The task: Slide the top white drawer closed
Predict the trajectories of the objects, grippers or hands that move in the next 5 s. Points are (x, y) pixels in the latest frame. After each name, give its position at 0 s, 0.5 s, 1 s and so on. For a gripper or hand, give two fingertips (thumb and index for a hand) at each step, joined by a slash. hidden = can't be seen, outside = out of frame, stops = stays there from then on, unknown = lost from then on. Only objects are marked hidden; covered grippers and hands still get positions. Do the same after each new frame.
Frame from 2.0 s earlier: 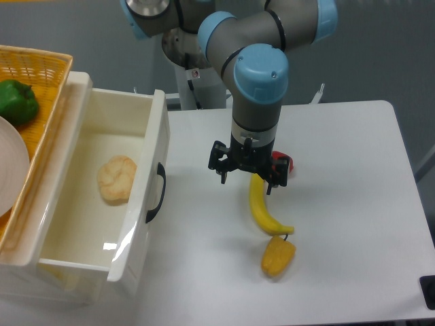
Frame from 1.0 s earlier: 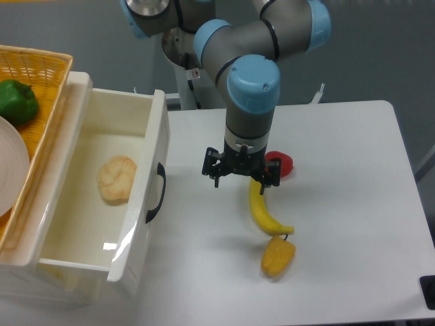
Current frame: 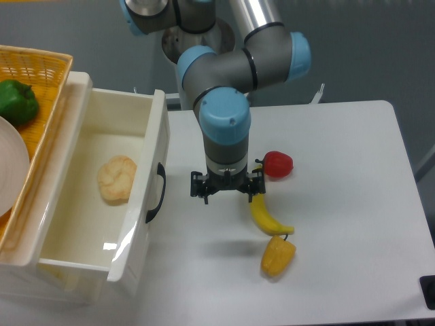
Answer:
white drawer with black handle: (105, 185) (105, 185) (105, 185) (104, 185) (99, 185) (88, 185) (74, 183) (61, 181) (53, 179) (46, 178) (45, 178)
round bread roll: (118, 179) (118, 179) (118, 179) (116, 179) (113, 179) (102, 179) (89, 176) (77, 175) hidden hidden hidden
gripper: (247, 199)/(207, 201) (229, 208)/(191, 208) (224, 210)/(185, 209) (219, 210)/(181, 209) (215, 211)/(177, 209) (203, 212)/(164, 209) (188, 213)/(149, 208) (176, 213)/(138, 206) (167, 213)/(129, 205) (158, 212)/(121, 203) (167, 214)/(129, 205)

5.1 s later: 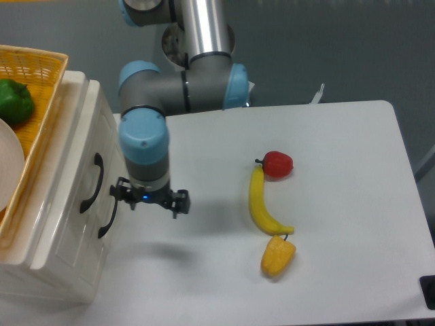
white drawer with black handle: (45, 178) (45, 178) (45, 178) (45, 178) (45, 178) (45, 178) (48, 178) (75, 183) (101, 183) stops
round bread roll: hidden hidden hidden hidden hidden hidden hidden (88, 177) (112, 180) (115, 183) (118, 186)
human hand: outside outside outside (137, 255)/(125, 236) (131, 224)/(119, 207) (120, 211)/(103, 194) (117, 191)/(105, 181) (137, 181)/(126, 177) (132, 156)/(119, 151) (124, 169)/(122, 170) (116, 181)/(126, 190)
gripper: (172, 214)/(134, 206) (222, 214)/(183, 205) (272, 211)/(234, 199) (296, 210)/(260, 193) (306, 208)/(269, 193) (311, 207)/(274, 192) stops

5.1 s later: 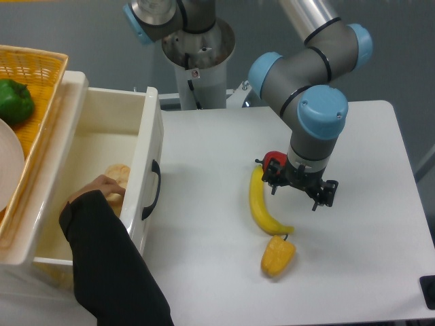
white drawer with black handle: (101, 183) (101, 183) (94, 183) (68, 181) (48, 179) (43, 179) stops
round bread roll: (118, 186) hidden (154, 214) (130, 216) (150, 227) (307, 243) (267, 221) (243, 217) (238, 217) stops
yellow banana: (262, 206) (262, 206) (262, 206) (262, 206) (262, 206) (256, 203) (234, 191) (225, 185) stops
yellow bell pepper: (278, 256) (278, 256) (278, 256) (278, 256) (278, 256) (275, 257) (270, 257) (284, 254) (307, 246) stops
human hand: (116, 183)/(126, 192) (107, 172)/(95, 168) (163, 213)/(181, 213) (138, 217)/(155, 216) (153, 231)/(173, 228) (302, 248)/(328, 254) (274, 230)/(295, 224) (284, 233)/(302, 234) (249, 264)/(275, 250) outside outside
gripper: (313, 206)/(276, 191) (314, 206)/(277, 191) (316, 205)/(279, 191) (321, 202)/(283, 188) (328, 196)/(290, 185) (330, 194)/(291, 183) stops

